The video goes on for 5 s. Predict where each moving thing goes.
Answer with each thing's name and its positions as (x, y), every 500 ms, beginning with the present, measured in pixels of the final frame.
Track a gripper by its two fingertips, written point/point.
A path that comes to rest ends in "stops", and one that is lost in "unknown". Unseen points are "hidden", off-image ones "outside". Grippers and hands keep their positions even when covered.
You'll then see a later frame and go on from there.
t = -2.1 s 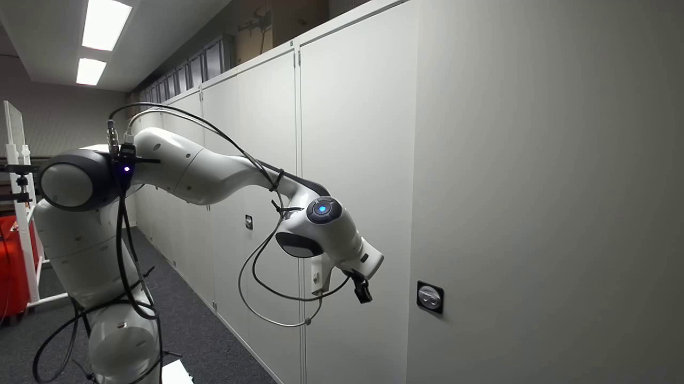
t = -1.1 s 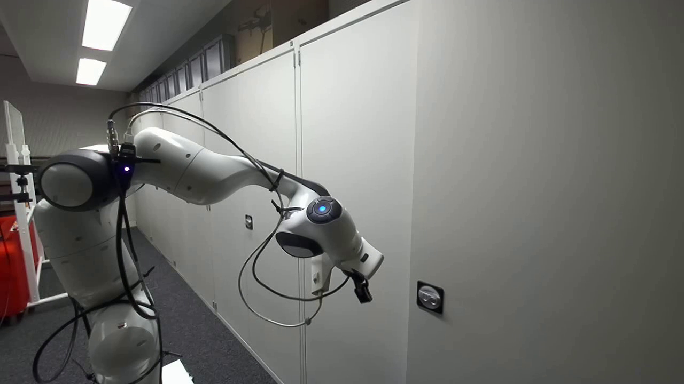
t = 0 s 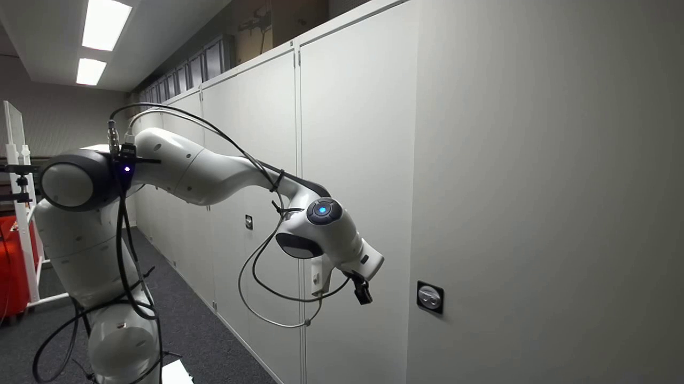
gripper: (370, 301)/(365, 272) (374, 302)/(372, 272) (374, 287)/(372, 259) (379, 292)/(378, 263) (395, 308)/(397, 277) (403, 309)/(404, 278) (407, 311)/(407, 280) (409, 313)/(409, 282) (410, 316)/(407, 286) (417, 318)/(414, 288) (421, 319)/(418, 289)

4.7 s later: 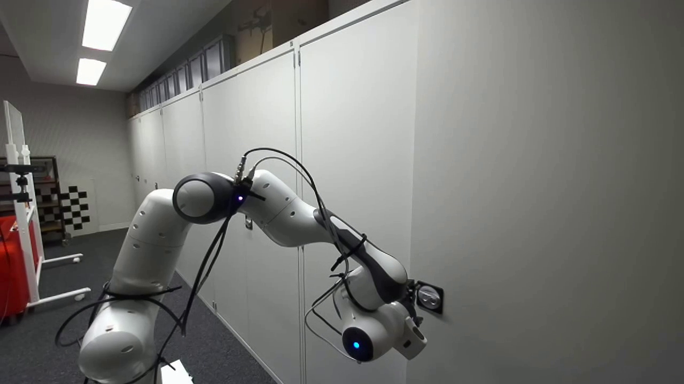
gripper: (419, 318)/(416, 288) (422, 320)/(419, 290) (423, 319)/(420, 290) (425, 317)/(422, 288) (427, 316)/(424, 290) (427, 314)/(424, 291) (426, 312)/(425, 287) (426, 311)/(426, 288) (425, 313)/(426, 291) (428, 313)/(429, 291) (431, 303)/(431, 294)

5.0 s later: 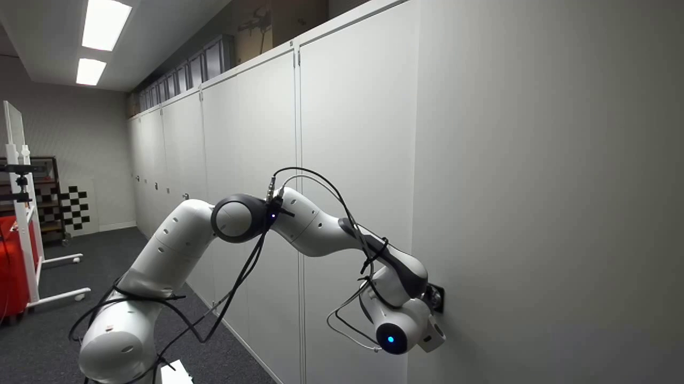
gripper: (431, 303)/(431, 294) (431, 303)/(431, 294) (430, 304)/(431, 294) (429, 305)/(429, 296) (425, 309)/(425, 300) (422, 313)/(422, 303) (421, 315)/(421, 305) (419, 318)/(419, 308) (417, 321)/(417, 311) (415, 326)/(415, 315) (413, 331)/(414, 320)

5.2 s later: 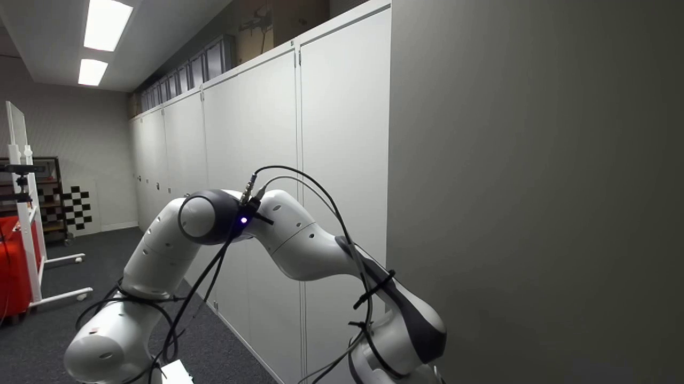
gripper: (412, 333)/(413, 322) (411, 338)/(411, 327) (410, 341)/(411, 330) (410, 344)/(411, 332) (410, 348)/(411, 336) (410, 354)/(411, 341) (410, 360)/(411, 348) (410, 366)/(411, 353) (410, 370)/(412, 357) (419, 374)/(422, 356) outside/(471, 343)

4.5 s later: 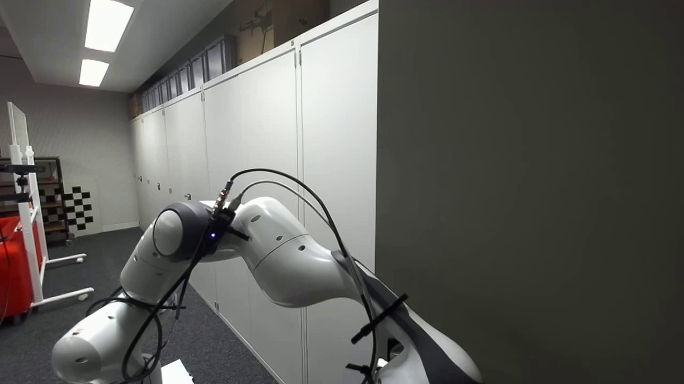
gripper: (423, 374)/(426, 355) outside/(472, 342) outside/(474, 348) outside/(457, 356) outside/(436, 352) outside/(405, 345) (382, 380)/(374, 329) (368, 363)/(359, 317) (361, 343)/(348, 303) (350, 327)/(336, 292) (347, 317)/(332, 285)

